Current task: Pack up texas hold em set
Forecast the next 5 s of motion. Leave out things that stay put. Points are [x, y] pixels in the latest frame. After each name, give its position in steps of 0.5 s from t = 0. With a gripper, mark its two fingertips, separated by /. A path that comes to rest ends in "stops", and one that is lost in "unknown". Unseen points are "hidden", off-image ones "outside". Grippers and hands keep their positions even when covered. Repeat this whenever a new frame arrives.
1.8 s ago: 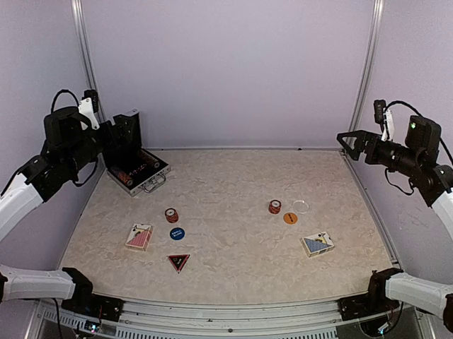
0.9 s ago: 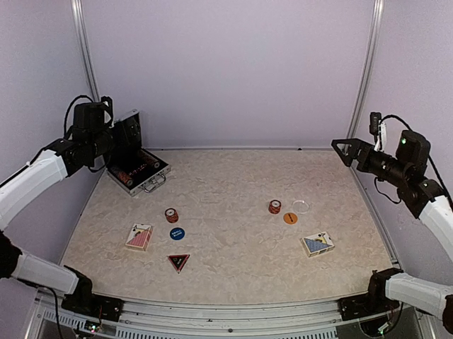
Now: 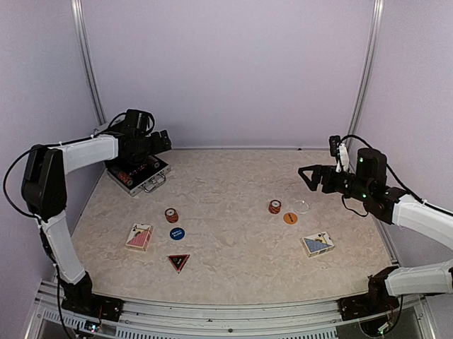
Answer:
aluminium poker case: [132, 155] [132, 155] [132, 155] [132, 155] [132, 155] [137, 156] [147, 156] [156, 156] [177, 158] [200, 162] [211, 166]
robot's left gripper: [147, 152]/[170, 143] [152, 161]/[172, 152] [157, 165]/[176, 156] [159, 167]/[178, 157] [161, 166]/[180, 157] [166, 164]/[184, 155] [170, 165]/[189, 157] [193, 169]/[212, 162] [215, 174]/[234, 169] [241, 181]/[260, 179] [254, 189]/[274, 191]
robot's right gripper: [299, 170]/[319, 170] [294, 177]/[313, 175] [293, 177]/[312, 175] stops

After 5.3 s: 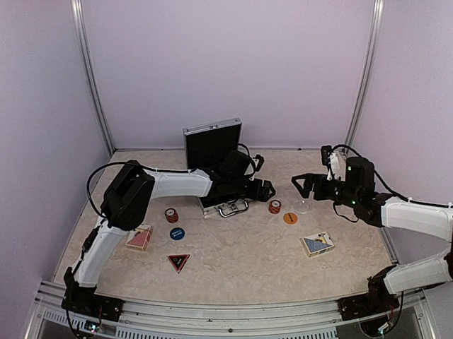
aluminium poker case: [216, 169] [222, 173] [225, 176] stops
robot's left gripper: [256, 192]/[275, 195] [260, 201]/[278, 206] [258, 207]/[277, 214] [267, 203]/[287, 210] [249, 190]/[274, 196] [194, 156]/[224, 159] [169, 159]/[198, 160] [151, 175]/[180, 173] [128, 215]/[156, 214] [122, 228]/[149, 225] [127, 237]/[154, 236]
robot's right gripper: [292, 179]/[312, 179] [293, 179]/[313, 179] [295, 182]/[316, 183] [295, 188]/[318, 188] [299, 189]/[324, 187] [297, 184]/[323, 181] [283, 165]/[306, 160] [283, 119]/[306, 110] [283, 155]/[306, 142] [297, 164]/[322, 154] [297, 164]/[322, 155]

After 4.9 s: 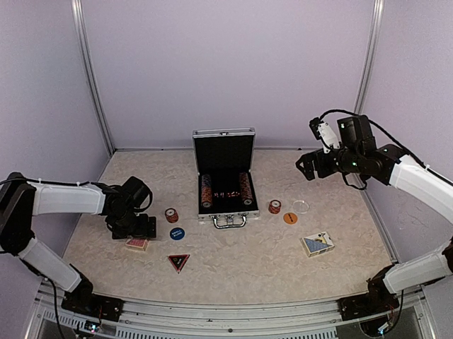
red card deck: [139, 237] [139, 236] [144, 226] [181, 179] [226, 184] [230, 192] [227, 198] stops
robot's left gripper: [127, 236]/[154, 234] [130, 237]/[151, 236] [132, 225]/[152, 224] [172, 172]/[192, 178] [221, 175]/[235, 189] [226, 179]/[236, 196] [228, 183]/[235, 203] [218, 162]/[232, 177] [226, 171]/[237, 180] [221, 174]/[232, 184] [229, 183]/[238, 191]

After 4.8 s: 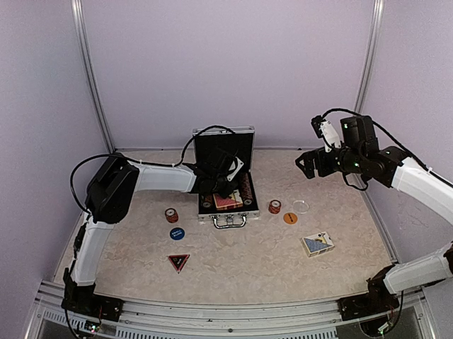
robot's left gripper: [224, 178]/[233, 187] [230, 182]/[238, 191] [239, 179]/[250, 189] [231, 193]/[243, 203] [226, 194]/[238, 205] [225, 174]/[250, 189] [227, 187]/[254, 206] [217, 186]/[246, 204] [211, 186]/[240, 204] [210, 186]/[239, 204] [221, 188]/[249, 207]
robot's right gripper: [296, 162]/[321, 153] [296, 162]/[321, 154] [296, 163]/[320, 154] [295, 164]/[320, 156] [295, 166]/[320, 159] [298, 205]/[324, 201] [303, 231]/[330, 227] [303, 243]/[330, 237] [304, 246]/[331, 239] [304, 247]/[331, 239] [301, 236]/[328, 230]

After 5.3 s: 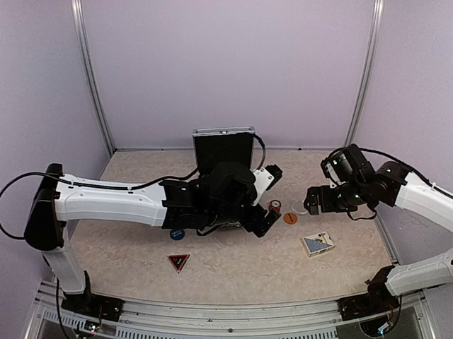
robot's left gripper: [255, 193]/[279, 217] [306, 211]/[320, 239] [320, 217]/[330, 244] [294, 231]/[305, 255] [299, 230]/[310, 254] [301, 233]/[313, 256] [303, 233]/[315, 255] [302, 236]/[313, 255] [288, 235]/[300, 257] [288, 229]/[300, 252] [262, 228]/[279, 251]
robot's right gripper: [304, 205]/[333, 204] [332, 194]/[362, 196] [341, 199]/[371, 203] [331, 197]/[359, 204] [330, 195]/[358, 203] [330, 195]/[358, 203] [330, 195]/[358, 203] [330, 194]/[358, 201] [329, 194]/[357, 201] [320, 201]/[348, 207] [314, 227]/[340, 234]

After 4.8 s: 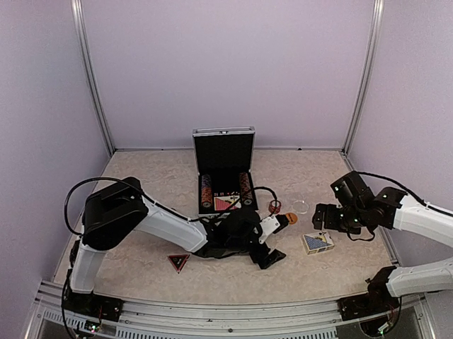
blue card deck: [318, 242] [317, 242] [307, 240] [297, 243] [270, 252] [256, 258] [248, 261] [248, 260] [246, 256] [242, 251] [227, 231]
robot's left gripper: [271, 234]/[285, 257] [245, 225]/[264, 248] [225, 218]/[247, 239] [225, 219]/[246, 240] [221, 213]/[244, 233] [215, 211]/[239, 231] [234, 239]/[252, 262] [240, 248]/[255, 272] [239, 248]/[252, 270] [238, 243]/[247, 261] [235, 204]/[247, 223]
robot's right gripper: [314, 219]/[341, 223] [307, 234]/[332, 242] [296, 233]/[320, 238] [284, 233]/[309, 236] [250, 249]/[275, 246] [242, 250]/[269, 243] [287, 217]/[314, 217] [289, 223]/[316, 223] stops

